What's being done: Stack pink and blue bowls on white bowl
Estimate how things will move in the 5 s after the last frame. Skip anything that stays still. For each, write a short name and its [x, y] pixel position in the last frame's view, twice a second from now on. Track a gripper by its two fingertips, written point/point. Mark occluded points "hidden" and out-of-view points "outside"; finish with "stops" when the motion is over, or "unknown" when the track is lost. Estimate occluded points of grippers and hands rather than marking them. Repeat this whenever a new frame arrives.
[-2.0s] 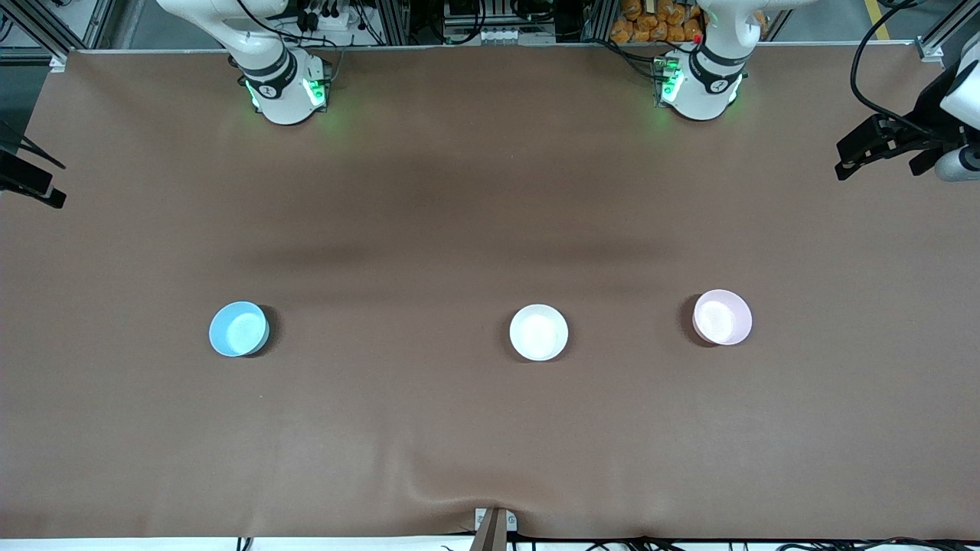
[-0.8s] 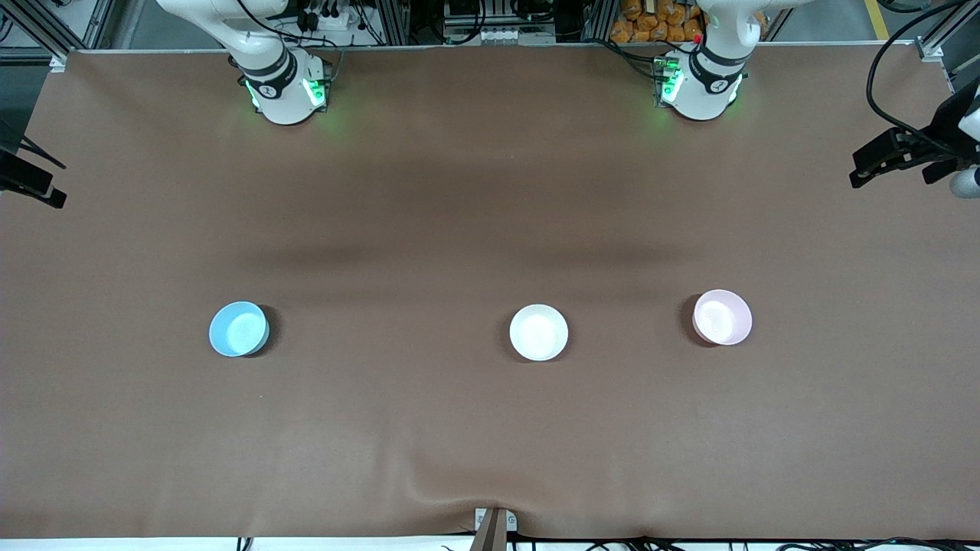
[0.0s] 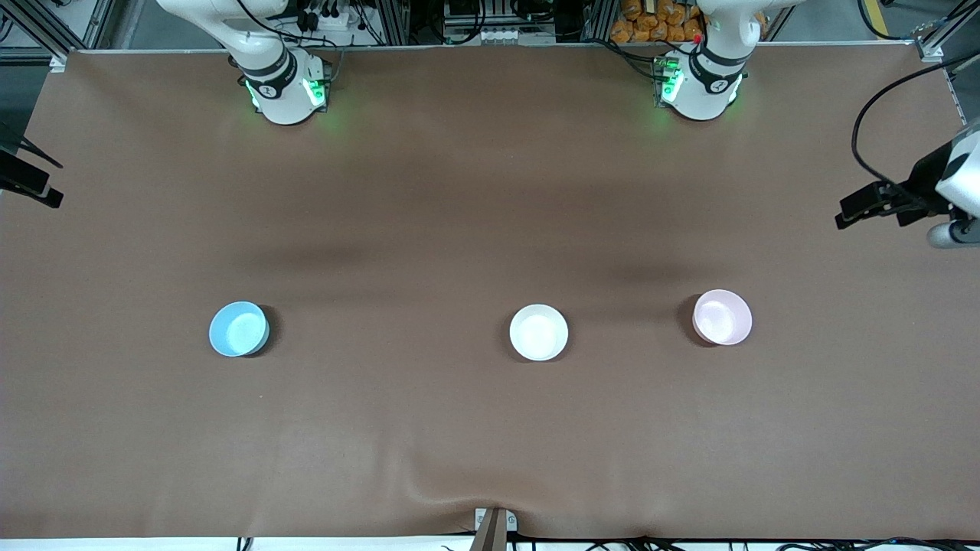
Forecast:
pink bowl: [723, 317] [723, 317] [723, 317] [723, 317] [723, 317] [723, 317] [708, 318] [652, 326] [578, 346] [546, 346] [542, 334]
robot's left gripper: [840, 225]/[896, 222] [821, 256]/[873, 254] [805, 270]/[853, 267] [784, 294]/[829, 294] [738, 321]/[776, 322] [727, 321]/[756, 321] [731, 322]/[733, 322] [671, 329]/[672, 329] [595, 351]/[596, 351] [567, 349]/[568, 349] [563, 336]/[565, 336]
robot's right gripper: outside/[58, 202] [1, 190]/[64, 194] outside/[54, 187] outside/[31, 185] outside/[25, 184] outside/[32, 185] outside/[38, 186] stops

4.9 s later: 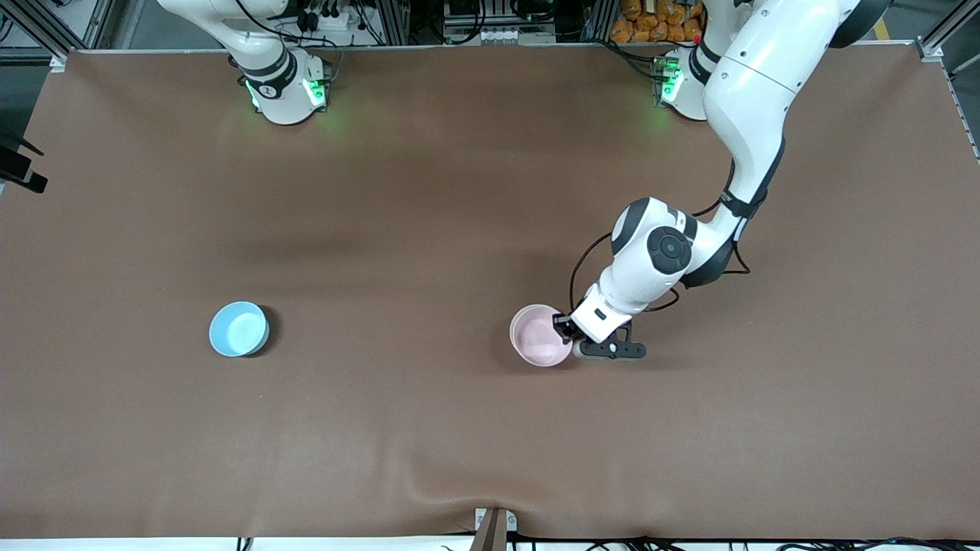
robot's left gripper: [564, 340]/[566, 340] [564, 331]/[565, 331] [553, 326]/[562, 327] [575, 311]/[617, 311] [715, 251]/[770, 241] [814, 217]/[873, 207] [801, 195]/[861, 187] [788, 188]/[849, 181] [787, 188]/[847, 181] [788, 188]/[849, 181] [831, 188]/[895, 183]
robot's right gripper: outside/[43, 187] outside/[43, 187] [32, 223]/[94, 225] [65, 254]/[129, 255] [80, 298]/[140, 300] [135, 319]/[177, 321] [199, 328]/[239, 326] [195, 324]/[234, 322] [204, 320]/[236, 319] [218, 323]/[221, 323] [200, 330]/[201, 330]

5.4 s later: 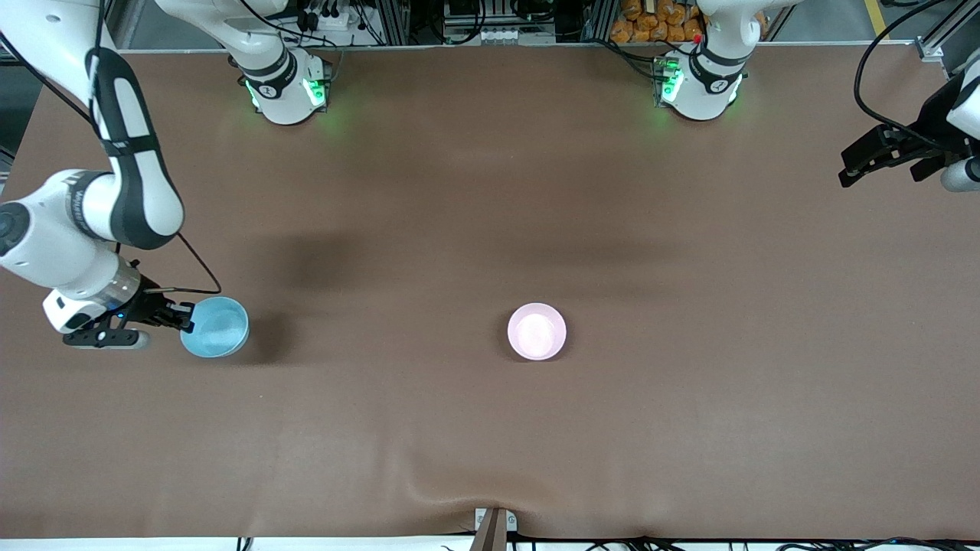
blue bowl: [214, 328] [281, 331] [382, 309] [456, 301] [480, 317] [506, 324] [530, 322] [535, 324] stops
robot's left gripper: [845, 182]/[910, 176] [835, 181]/[901, 176] [832, 182]/[897, 177] [829, 182]/[895, 178] [828, 185]/[894, 181] [825, 186]/[891, 182] stops
robot's right gripper: [187, 328]/[188, 328] [252, 331]/[253, 331] [368, 302]/[369, 302] [438, 286]/[439, 286] [454, 306]/[455, 307] [491, 306]/[492, 307] [519, 304]/[520, 305] [516, 309]/[517, 310] [513, 309]/[514, 309] [513, 308]/[516, 311] [506, 303]/[527, 321]

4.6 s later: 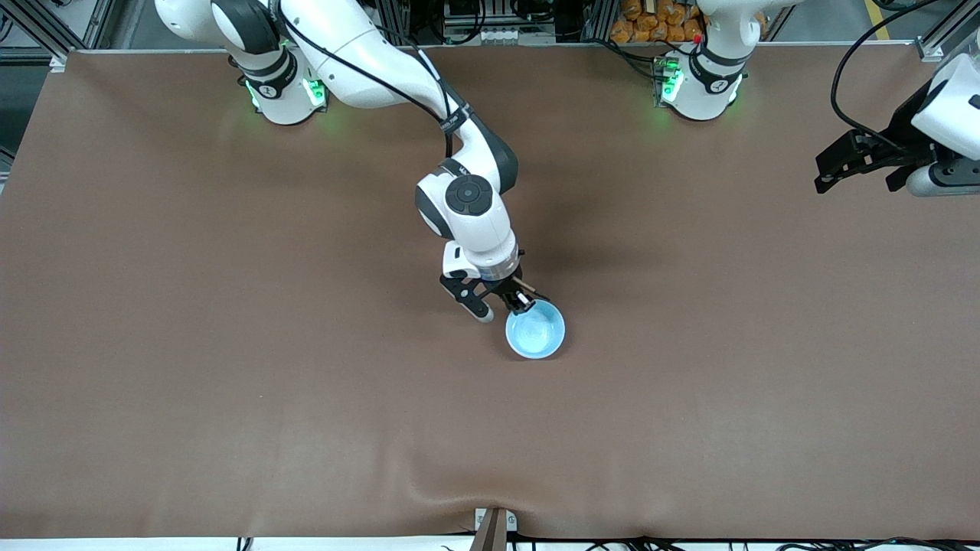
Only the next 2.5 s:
robot's right gripper: [512, 308]/[517, 312] [502, 303]/[529, 326] [440, 310]/[478, 334] [343, 308]/[388, 322] [242, 286]/[289, 295] [152, 271]/[201, 275]

